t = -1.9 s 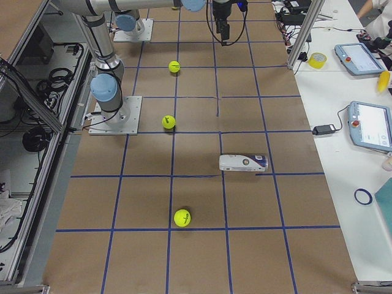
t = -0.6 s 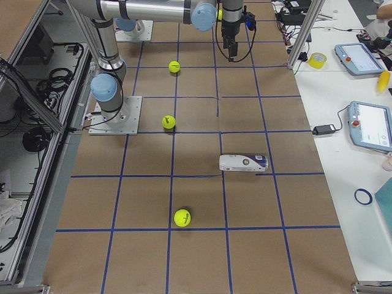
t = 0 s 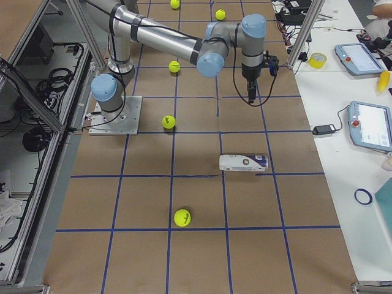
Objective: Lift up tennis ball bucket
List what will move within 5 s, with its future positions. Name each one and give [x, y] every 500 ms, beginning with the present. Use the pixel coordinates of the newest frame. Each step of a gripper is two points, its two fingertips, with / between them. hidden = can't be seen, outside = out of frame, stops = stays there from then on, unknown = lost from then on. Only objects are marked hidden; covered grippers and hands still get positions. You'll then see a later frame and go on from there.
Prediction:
white tennis ball can: [243, 163] [243, 163] [243, 163] [243, 164] [243, 165] [243, 165] [243, 165] [243, 165] [243, 158] [245, 130] [243, 102]
robot's right gripper: [253, 99]/[254, 113] [260, 134]/[261, 150] [260, 149]/[261, 165] [259, 153]/[260, 170] [259, 153]/[264, 169] [258, 153]/[268, 168] [259, 154]/[267, 169] [258, 155]/[265, 169] [256, 156]/[262, 168] [260, 131]/[268, 142] [255, 91]/[265, 99]

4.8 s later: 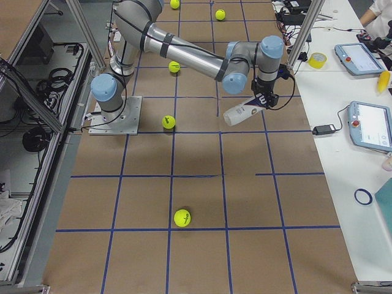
white tennis ball can: [246, 111] [239, 85] [232, 60] [227, 57] [222, 56] [220, 59] stops
robot's left gripper: outside outside outside outside outside outside outside outside outside [214, 1]/[217, 5] [219, 12]/[221, 14]
robot's right gripper: [258, 102]/[268, 111] [245, 72]/[257, 77] [231, 51]/[243, 53] [221, 47]/[232, 47] [216, 47]/[227, 47] [215, 49]/[226, 49] [214, 46]/[227, 46] [223, 37]/[237, 38] [225, 27]/[240, 33] [215, 22]/[226, 30] [215, 29]/[219, 40]

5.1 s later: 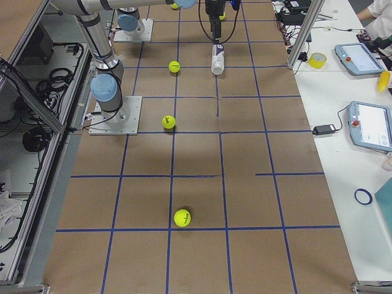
white tennis ball can: [218, 58] [218, 58] [218, 58] [219, 55] [223, 42] [227, 29] [230, 28] [232, 31] [235, 33] stops
robot's left gripper: [220, 16]/[222, 18] [219, 36]/[221, 37] [218, 46]/[219, 47] [218, 49]/[220, 50] [223, 42]/[224, 43] [231, 20]/[231, 20] [234, 14]/[234, 14] [237, 23]/[237, 23] [236, 30]/[236, 30] [235, 29]/[236, 33] [232, 13]/[234, 20]

